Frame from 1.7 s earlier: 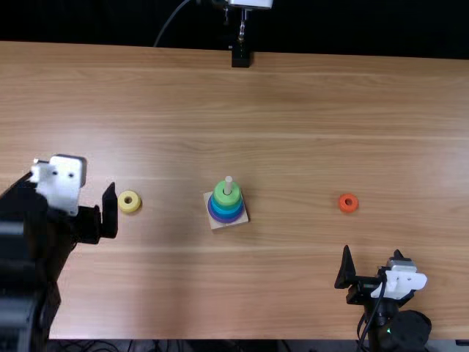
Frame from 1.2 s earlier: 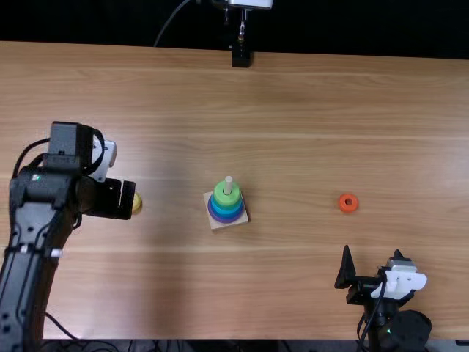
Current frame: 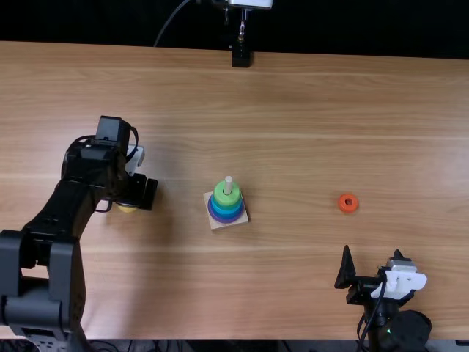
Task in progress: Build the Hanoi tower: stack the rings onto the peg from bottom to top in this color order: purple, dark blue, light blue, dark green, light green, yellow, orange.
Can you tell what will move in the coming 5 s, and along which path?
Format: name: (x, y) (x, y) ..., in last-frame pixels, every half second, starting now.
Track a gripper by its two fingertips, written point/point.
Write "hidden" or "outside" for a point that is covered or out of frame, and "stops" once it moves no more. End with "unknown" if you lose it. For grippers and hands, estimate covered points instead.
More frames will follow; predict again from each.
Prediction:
robot's left gripper: (107, 194)/(148, 200) (107, 195)/(148, 202) (107, 198)/(148, 204) (111, 204)/(141, 208) (115, 205)/(137, 208) (105, 192)/(131, 197) (151, 172)/(177, 179) (196, 170)/(222, 178) (214, 164)/(240, 172) (216, 166)/(241, 174) (214, 174)/(240, 181)

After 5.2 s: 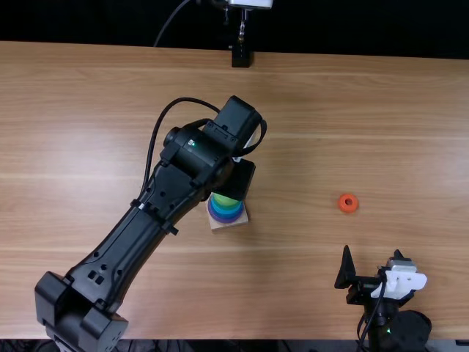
robot's left gripper: (217, 175)/(242, 183) (215, 182)/(239, 190) (214, 186)/(247, 197) (226, 159)/(267, 171) (126, 98)/(180, 106) (59, 188)/(114, 184) (70, 233)/(123, 240) (80, 245)/(128, 252) stops

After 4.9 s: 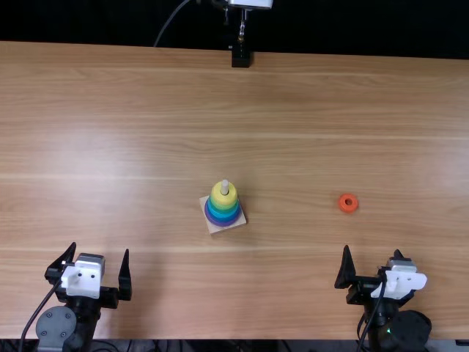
robot's right gripper: (347, 246)/(395, 249) (347, 245)/(395, 248) (383, 222)/(443, 226) (368, 156)/(421, 160) (343, 172)/(387, 179) (333, 195)/(374, 203) (333, 200)/(373, 208) (338, 194)/(378, 201) (347, 195)/(377, 200) (347, 196)/(365, 199) (343, 197)/(365, 201)

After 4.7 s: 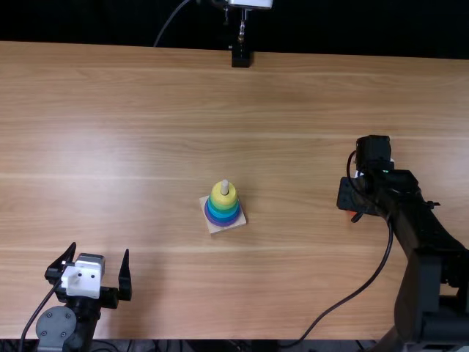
robot's right gripper: (346, 196)/(364, 199) (341, 198)/(366, 202) (338, 208)/(366, 214) (338, 208)/(365, 213) (337, 207)/(367, 213) (340, 206)/(365, 211) (348, 208)/(357, 210) (340, 195)/(364, 200) (337, 187)/(372, 194) (333, 188)/(372, 196) (341, 192)/(363, 196)

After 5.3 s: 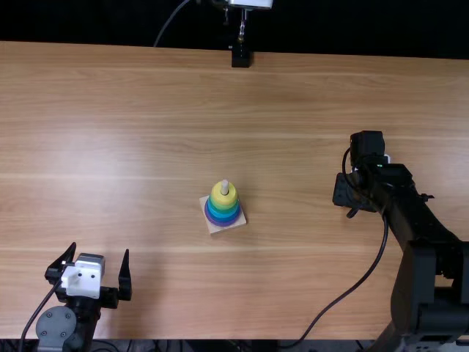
robot's right gripper: (343, 192)/(362, 195) (329, 175)/(350, 176) (278, 181)/(301, 174) (237, 187)/(260, 176) (223, 186)/(245, 175) (213, 187)/(233, 176) (211, 185)/(231, 174) (209, 185)/(229, 174) (207, 189)/(231, 176) (198, 181)/(236, 162) (280, 116)/(336, 108)

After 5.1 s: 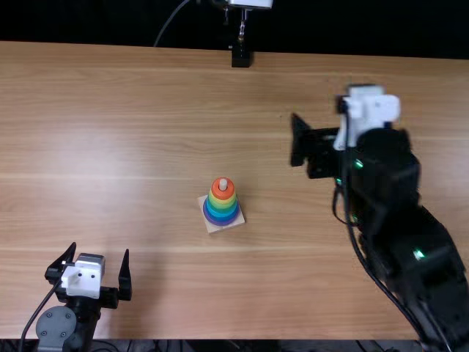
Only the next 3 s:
robot's right gripper: (299, 114)/(357, 109) (382, 159)/(445, 160) (373, 225)/(434, 223) (354, 239)/(408, 238) (345, 244)/(395, 243) (342, 244)/(391, 243) (342, 245)/(391, 244)

